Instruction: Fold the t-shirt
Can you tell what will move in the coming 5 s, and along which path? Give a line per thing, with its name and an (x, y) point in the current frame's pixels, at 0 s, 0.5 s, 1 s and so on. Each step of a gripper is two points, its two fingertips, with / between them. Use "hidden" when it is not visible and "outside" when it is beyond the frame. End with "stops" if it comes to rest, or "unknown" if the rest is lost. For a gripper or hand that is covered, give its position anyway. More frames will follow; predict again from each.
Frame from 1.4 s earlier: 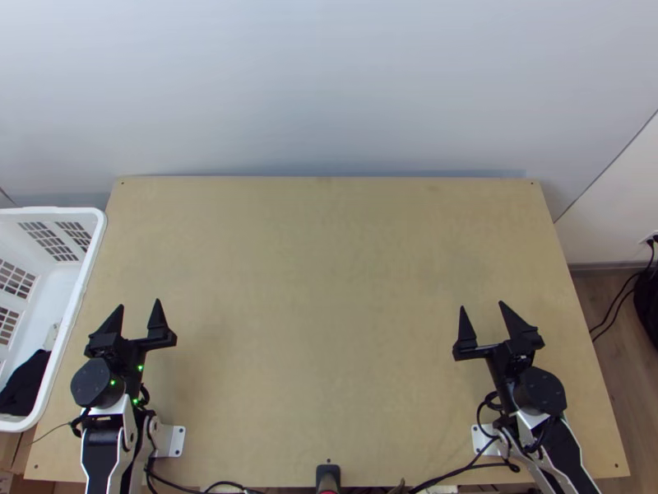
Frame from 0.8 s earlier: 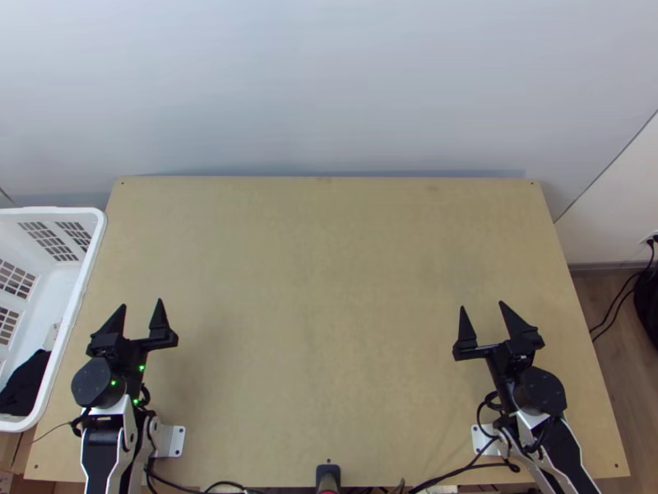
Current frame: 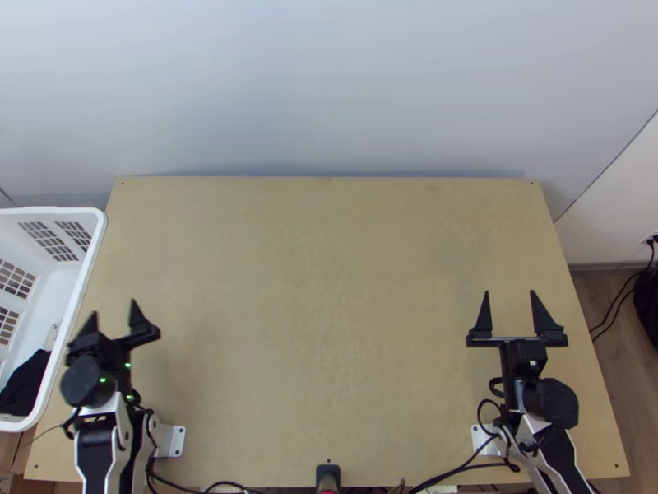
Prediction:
black t-shirt: (14, 389) (14, 389) (14, 389) (14, 389) (14, 389) (14, 389) (14, 385) (19, 360) (44, 324) (84, 280) (136, 249)
robot's left gripper: (96, 311)/(135, 298) (35, 287)/(79, 265) outside/(6, 253) outside (2, 344)/(7, 309) (16, 374)/(29, 343) (49, 386)/(62, 360) (34, 352)/(35, 349) outside outside (149, 223)/(154, 221)
robot's right gripper: (485, 290)/(534, 289) (492, 277)/(544, 275) (480, 260)/(529, 261) (474, 261)/(523, 262) (469, 266)/(517, 264) (463, 267)/(510, 263) (459, 267)/(505, 260) (458, 266)/(504, 258) (468, 257)/(517, 250) (490, 252)/(543, 251) (522, 242)/(579, 248)

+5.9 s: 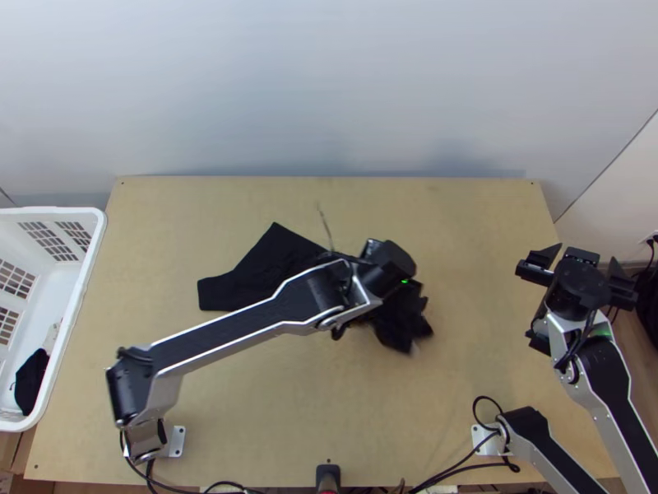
robot's left gripper: (378, 264)/(413, 277) (316, 235)/(357, 245) (247, 258)/(285, 266) (192, 272)/(227, 276) (181, 278)/(211, 280) (202, 277)/(202, 277) (190, 282)/(208, 283) (195, 287)/(206, 288) (200, 285)/(200, 285) (202, 276)/(202, 276) (198, 268)/(198, 268)
robot's right gripper: (560, 242)/(616, 257) (491, 251)/(541, 256) (407, 304)/(444, 291) (375, 321)/(408, 301) (370, 315)/(403, 295) (371, 307)/(405, 289) (372, 306)/(405, 288) (372, 307)/(405, 289) (367, 339)/(397, 316) (361, 343)/(375, 331) (375, 312)/(375, 312)

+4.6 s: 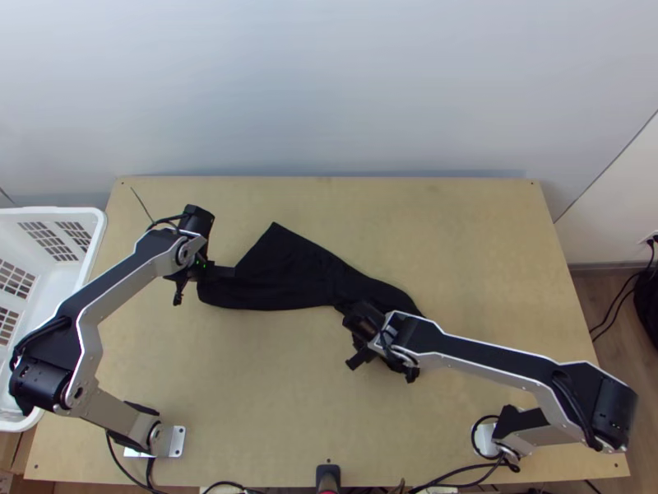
black t-shirt: (321, 291) (318, 285) (305, 232) (300, 195) (333, 185) (340, 239) (310, 290) (307, 271) (315, 265) (317, 272) (318, 274)
robot's left gripper: (202, 275)/(202, 275) (194, 261)/(194, 261) (138, 205)/(138, 205) (17, 134)/(17, 134) outside outside (52, 190)/(52, 190) (123, 144)/(123, 144) (167, 143)/(167, 143) (184, 157)/(184, 157) (186, 158)/(186, 158)
robot's right gripper: (364, 338)/(374, 330) (377, 296)/(378, 296) (429, 198)/(429, 198) (530, 125)/(531, 125) outside outside (542, 191)/(543, 191) (477, 176)/(477, 176) (448, 170)/(450, 171) (414, 183)/(443, 195) (384, 238)/(414, 249)

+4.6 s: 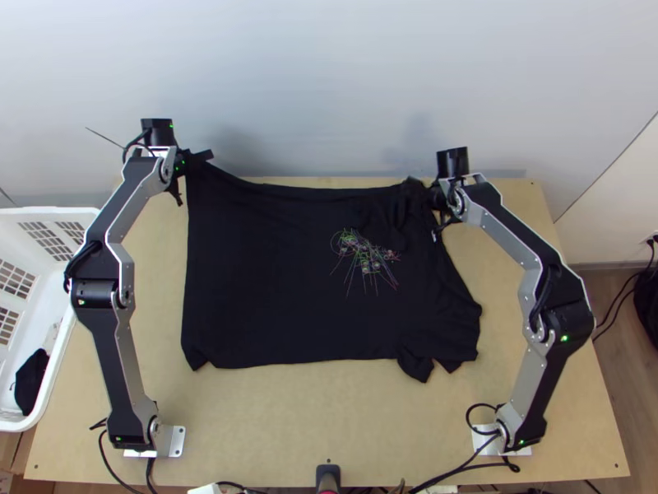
black t-shirt: (318, 274) (318, 274) (318, 274) (317, 272) (312, 259) (308, 258) (308, 265) (310, 275) (313, 282) stops
robot's left gripper: (185, 158)/(185, 158) (186, 158)/(186, 158) (185, 158)/(185, 158) (183, 151)/(183, 151) (172, 138)/(172, 138) (174, 141)/(174, 141) (170, 163)/(170, 163) (162, 202)/(162, 202) (163, 236)/(163, 236) (154, 267)/(182, 259) (149, 315)/(180, 313)
robot's right gripper: (405, 192)/(434, 204) (383, 243)/(413, 253) (382, 239)/(403, 247) (392, 202)/(392, 202) (419, 142)/(420, 142) (426, 138)/(426, 138) (435, 168)/(435, 168) (448, 210)/(448, 211) (453, 250)/(453, 250) (439, 255)/(473, 267) (442, 275)/(478, 285)

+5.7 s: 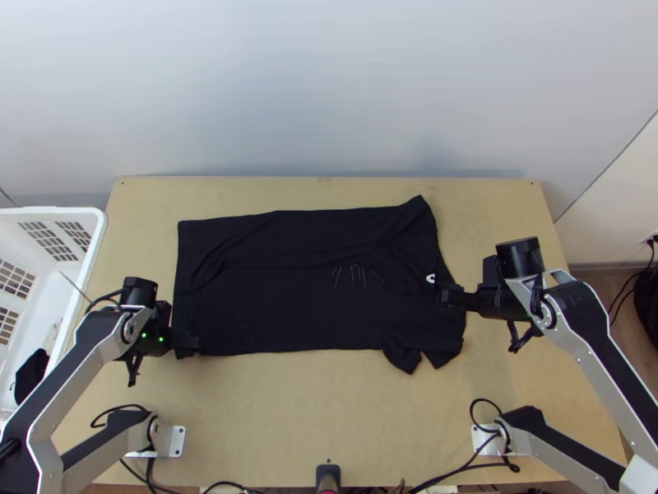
black t-shirt: (315, 282) (315, 282) (316, 281) (318, 279) (317, 271) (315, 255) (312, 242) (311, 237) stops
robot's left gripper: (167, 347)/(193, 348) (185, 351)/(188, 351) (183, 332)/(183, 332) (177, 319)/(177, 319) (169, 311)/(169, 311) (160, 275)/(160, 275) (167, 227)/(167, 227) (178, 208)/(178, 208) (169, 221)/(198, 214) (166, 241)/(196, 236) (184, 249)/(204, 247)
robot's right gripper: (436, 297)/(473, 302) (426, 311)/(463, 312) (402, 366)/(436, 358) (400, 368)/(416, 363) (408, 334)/(409, 334) (408, 271)/(409, 271) (395, 217)/(395, 217) (398, 203)/(398, 204) (386, 198)/(413, 205) (364, 206)/(396, 212) (346, 217)/(379, 221)

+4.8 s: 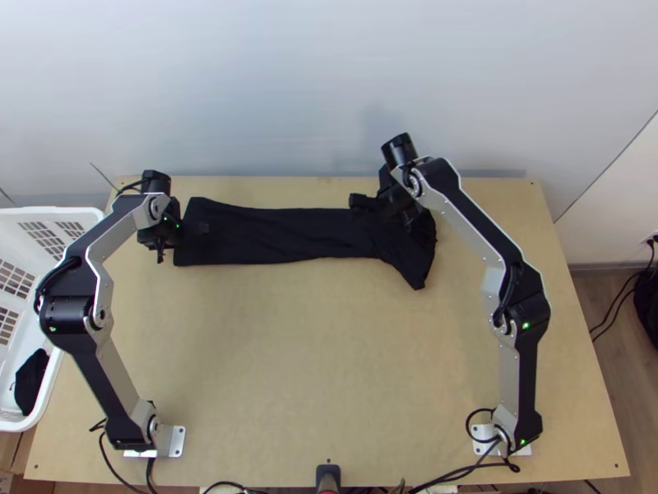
black t-shirt: (311, 234) (311, 234) (305, 235) (280, 236) (250, 237) (285, 236) (303, 236) (311, 238) stops
robot's left gripper: (176, 247)/(205, 243) (198, 249)/(198, 249) (187, 235)/(187, 235) (151, 233)/(152, 233) (126, 216)/(127, 215) (224, 193)/(225, 193) (306, 210)/(307, 210) (338, 220)/(347, 222) (320, 187)/(353, 190) (227, 174)/(262, 168) (164, 225)/(198, 215)
robot's right gripper: (349, 215)/(381, 220) (342, 227)/(374, 230) (338, 240)/(369, 243) (349, 213)/(381, 222) (367, 214)/(399, 226) (377, 215)/(408, 228) (388, 213)/(419, 228) (393, 216)/(423, 231) (374, 212)/(404, 223) (310, 222)/(343, 217) (291, 236)/(322, 223)

